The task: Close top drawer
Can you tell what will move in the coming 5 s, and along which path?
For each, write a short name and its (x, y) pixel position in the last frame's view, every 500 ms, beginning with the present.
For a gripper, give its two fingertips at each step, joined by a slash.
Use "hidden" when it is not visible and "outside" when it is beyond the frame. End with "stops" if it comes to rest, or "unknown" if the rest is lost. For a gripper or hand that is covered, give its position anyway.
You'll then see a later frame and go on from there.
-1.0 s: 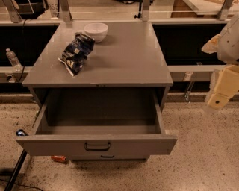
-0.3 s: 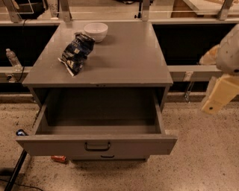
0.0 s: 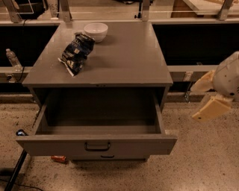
gray top drawer: (98, 123) (98, 123) (98, 123) (98, 123) (98, 123) (98, 123) (98, 122) (99, 121) (99, 118) (99, 114) (100, 110)
robot gripper with yellow fingers: (191, 90)/(192, 117) (180, 117)/(179, 127) (169, 140)/(169, 143) (166, 140)/(166, 144) (157, 144)/(157, 147) (150, 146)/(150, 149) (145, 144)/(144, 147) (139, 142)/(139, 145) (135, 140)/(135, 143) (134, 134)/(134, 137) (135, 127)/(135, 129)

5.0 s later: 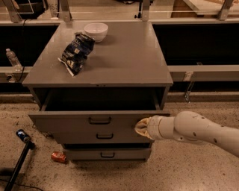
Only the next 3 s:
robot gripper with yellow fingers: (135, 127)/(135, 129) (136, 123)/(136, 126) (137, 120)/(137, 122) (138, 121)/(138, 123) (139, 121)/(139, 124) (140, 124)/(140, 126) (139, 129)/(139, 131)

